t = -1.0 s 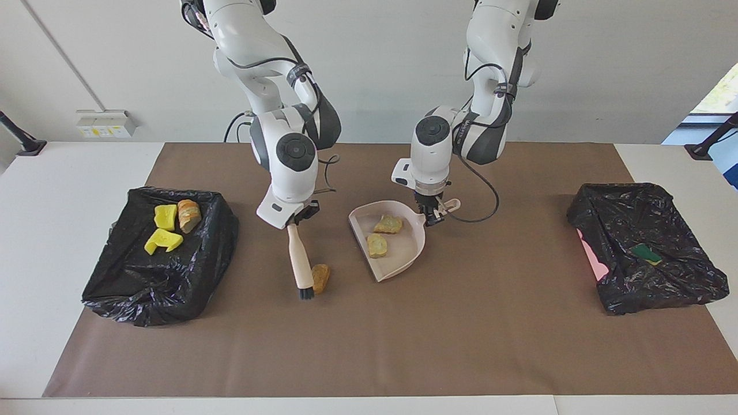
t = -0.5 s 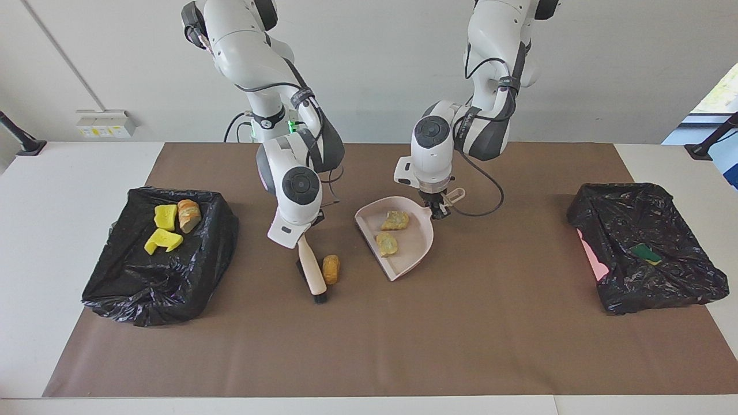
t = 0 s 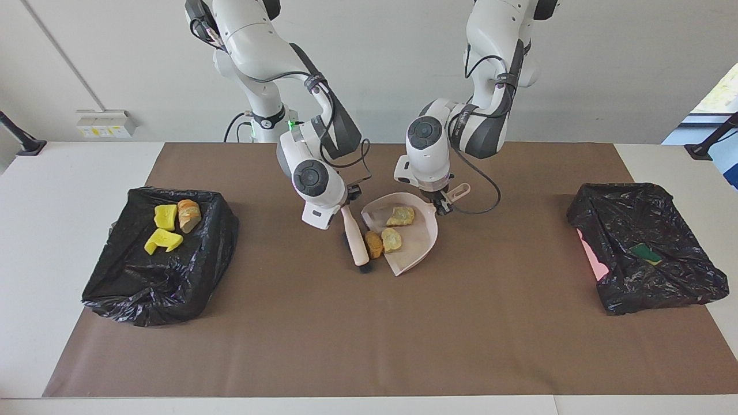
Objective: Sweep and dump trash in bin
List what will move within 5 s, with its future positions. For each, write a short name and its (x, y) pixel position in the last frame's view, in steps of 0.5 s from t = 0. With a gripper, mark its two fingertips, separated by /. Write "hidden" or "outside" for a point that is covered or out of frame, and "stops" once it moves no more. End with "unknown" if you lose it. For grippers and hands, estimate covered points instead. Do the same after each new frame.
beige hand brush: (355, 237) (375, 217) (350, 205) (336, 190) (359, 176) (367, 172) stops
pink dustpan: (405, 228) (405, 228) (410, 235) (447, 236) (565, 223) (657, 207) (700, 199) (700, 208) (705, 213) (712, 209) (706, 205)
orange-brown nugget: (374, 243) (396, 234) (396, 241) (431, 242) (550, 226) (648, 208) (692, 201) (686, 213) (643, 229) (635, 232) (635, 232)
oblong pale yellow food scrap: (400, 216) (405, 214) (407, 221) (443, 220) (552, 206) (639, 191) (691, 182) (694, 191) (648, 214) stops
rounded pale yellow food scrap: (391, 239) (412, 233) (416, 241) (452, 242) (575, 228) (673, 212) (721, 203) (716, 214) (672, 239) (669, 251) (670, 252)
robot's left gripper: (435, 205)/(440, 213) (435, 206)/(441, 214) (442, 213)/(447, 222) (479, 217)/(485, 226) (600, 199)/(611, 207) (689, 178)/(702, 185) outside outside outside outside outside
robot's right gripper: (338, 205)/(346, 202) (363, 188)/(370, 184) (341, 175)/(350, 173) (331, 158)/(340, 158) (357, 149)/(365, 149) (360, 148)/(368, 148) (365, 152)/(373, 152) (361, 155)/(377, 155) (336, 177)/(367, 177) (302, 181)/(337, 183) (237, 162)/(277, 164)

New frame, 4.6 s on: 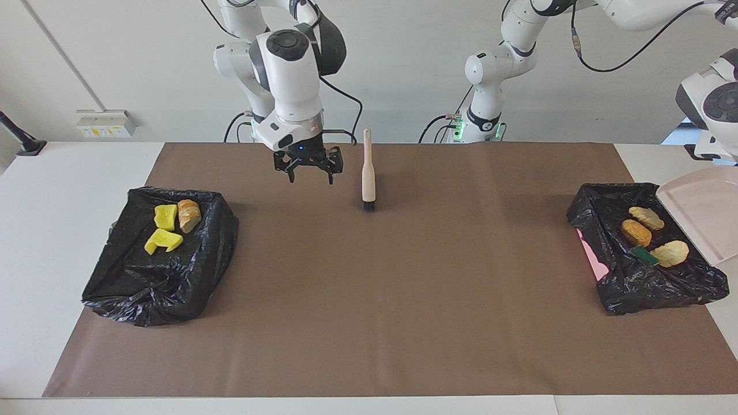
pink dustpan: (714, 207) (704, 204) (691, 204) (621, 226) (529, 248) (460, 268) (415, 280) (384, 291) (374, 288) stops
robot's left gripper: outside outside outside (657, 190)/(670, 198) (537, 208)/(549, 214) (458, 230)/(469, 234) (416, 236)/(428, 239) (382, 256)/(393, 258) (373, 251)/(384, 252) (371, 252)/(403, 255) (407, 247)/(444, 250)
robot's right gripper: (292, 180)/(328, 182) (223, 156)/(264, 159) (143, 120)/(183, 128) (138, 127)/(177, 134) (145, 128)/(186, 134) (145, 129)/(186, 134) (146, 129)/(186, 134) (151, 129)/(191, 134) stops

